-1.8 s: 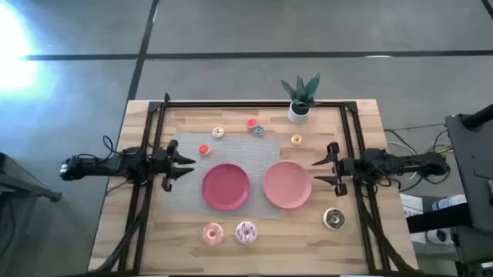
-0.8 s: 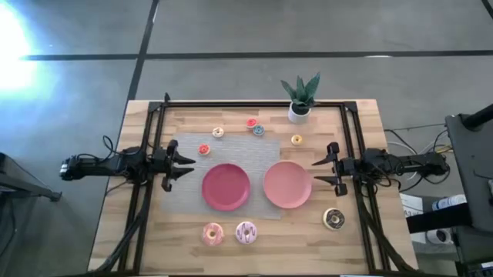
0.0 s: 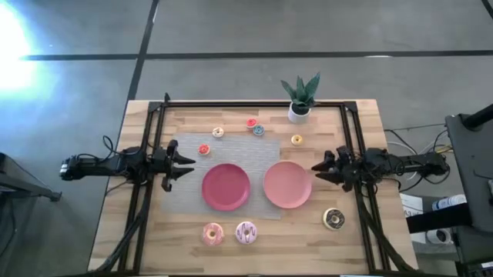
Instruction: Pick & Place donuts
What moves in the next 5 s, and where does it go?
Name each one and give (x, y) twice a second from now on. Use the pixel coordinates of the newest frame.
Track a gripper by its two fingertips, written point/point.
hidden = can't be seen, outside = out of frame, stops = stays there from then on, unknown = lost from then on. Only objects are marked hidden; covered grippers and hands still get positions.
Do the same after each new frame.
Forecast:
large chocolate donut: (334, 219) (334, 219) (334, 219) (334, 219) (334, 219) (334, 219) (334, 219) (330, 217) (310, 199) (298, 191) (297, 189)
robot's right gripper: (315, 175)/(312, 170) (314, 153)/(312, 154) (305, 178)/(306, 176) (331, 210)/(334, 202) (337, 217)/(336, 207) (333, 222)/(331, 211) (336, 220)/(333, 205) (333, 219)/(332, 210) (310, 197)/(310, 196) (297, 190)/(298, 186) (298, 190)/(300, 179)

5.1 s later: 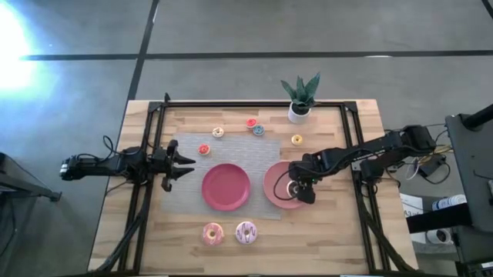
large pink donut: (213, 234) (213, 234) (213, 234) (213, 234) (213, 234) (213, 234) (213, 234) (213, 233) (215, 225) (241, 194) (267, 175)
robot's left gripper: (195, 164)/(195, 170) (195, 163)/(193, 167) (194, 159)/(192, 159) (196, 164)/(196, 165) (204, 208)/(205, 213) (204, 221)/(208, 229) (209, 222)/(213, 232) (211, 225)/(214, 236) (214, 226)/(215, 227) (241, 188)/(241, 188) (271, 170)/(271, 170)
robot's right gripper: (299, 190)/(300, 179) (292, 180)/(298, 170) (287, 179)/(295, 173) (288, 179)/(295, 171) (292, 178)/(298, 168) (292, 178)/(297, 168) (293, 178)/(297, 168) (293, 178)/(297, 168) (294, 175)/(298, 165) (295, 187)/(297, 178) (281, 175)/(283, 168)

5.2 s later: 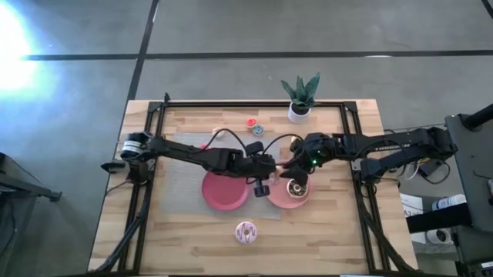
large pink donut: (274, 173) (277, 173) (280, 171) (285, 171) stops
large lavender striped donut: (246, 232) (246, 232) (246, 232) (246, 232) (246, 232) (246, 232) (246, 232) (246, 232) (260, 217) (275, 202) (283, 193)
robot's left gripper: (274, 169)/(274, 169) (276, 166)/(276, 167) (262, 159)/(265, 168) (244, 165)/(248, 174) (227, 171)/(232, 179) (232, 206)/(230, 217) (250, 220)/(248, 230) (250, 219)/(249, 228) (259, 207)/(259, 207) (287, 177)/(287, 177) (283, 183)/(284, 186)
robot's right gripper: (280, 176)/(283, 168) (276, 177)/(279, 172) (281, 170)/(282, 169) (283, 179)/(284, 178) (283, 173)/(289, 167) (294, 167)/(300, 158) (300, 170)/(305, 160) (300, 169)/(305, 159) (302, 166)/(306, 156) (308, 155)/(314, 147) (310, 156)/(315, 147)

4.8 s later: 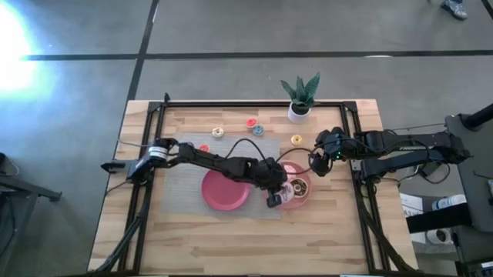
small red donut: (203, 149) (203, 149) (203, 149) (203, 149) (203, 149) hidden hidden (220, 160) (216, 180) (213, 183) (213, 183)
robot's left gripper: (285, 185)/(285, 186) (278, 181)/(280, 190) (254, 163)/(257, 172) (211, 146)/(217, 150) (198, 143)/(205, 146) (202, 144)/(207, 148) (204, 147)/(205, 148) (215, 148)/(215, 148) (216, 178)/(216, 178) (208, 178)/(212, 182) (214, 146)/(219, 150)
robot's right gripper: (309, 155)/(315, 147) (310, 157)/(316, 149) (309, 157)/(315, 149) (307, 157)/(313, 149) (305, 154)/(311, 148) (300, 156)/(308, 150) stops

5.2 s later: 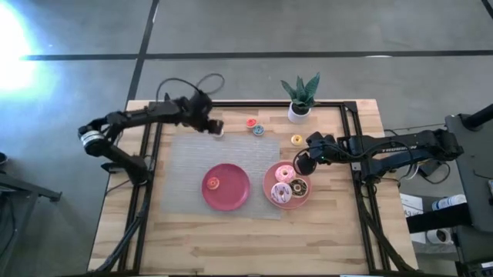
small white sprinkled donut: (218, 132) (218, 132) (218, 132) (218, 132) hidden hidden hidden (223, 178) hidden (221, 176) (222, 177)
robot's left gripper: (214, 128)/(219, 129) (215, 128)/(220, 129) (215, 125)/(220, 127) (214, 130)/(219, 132) (217, 132)/(218, 132) (224, 142)/(224, 142) (225, 174)/(225, 174) (222, 171)/(224, 175) (221, 168)/(223, 173) (219, 173)/(220, 176) (221, 174)/(221, 175)
robot's right gripper: (299, 157)/(306, 151) (299, 157)/(306, 151) (299, 157)/(306, 151) (299, 157)/(306, 151) (299, 157)/(306, 151) (299, 157)/(306, 151) (299, 157)/(306, 151) (299, 157)/(306, 151) (289, 168)/(294, 163) (253, 175)/(256, 172) (231, 180)/(231, 180)

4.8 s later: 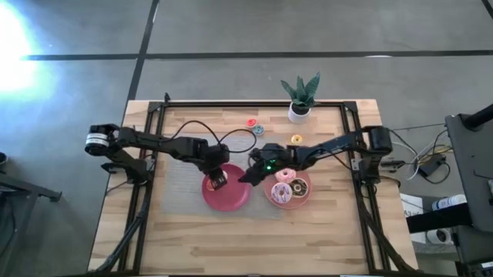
small white sprinkled donut: (222, 176) (221, 177) (225, 177) (231, 177) (235, 176) (234, 177) hidden hidden (225, 168) (218, 152) (215, 142)
robot's left gripper: (221, 174)/(222, 176) (223, 178)/(223, 178) (221, 177)/(222, 179) (219, 174)/(222, 178) (216, 171)/(218, 175) (202, 158)/(206, 162) (200, 154)/(204, 158) (198, 156)/(202, 160) (199, 156)/(203, 160) (203, 156)/(206, 162) (208, 152)/(213, 158)
robot's right gripper: (238, 180)/(240, 179) (224, 184)/(224, 184) (221, 184)/(221, 184) (223, 181)/(223, 181) (241, 185)/(241, 182) (238, 184)/(236, 175) (235, 184)/(234, 178) (236, 186)/(235, 180) (230, 176)/(230, 176) (218, 150)/(218, 150) (214, 143)/(214, 143)

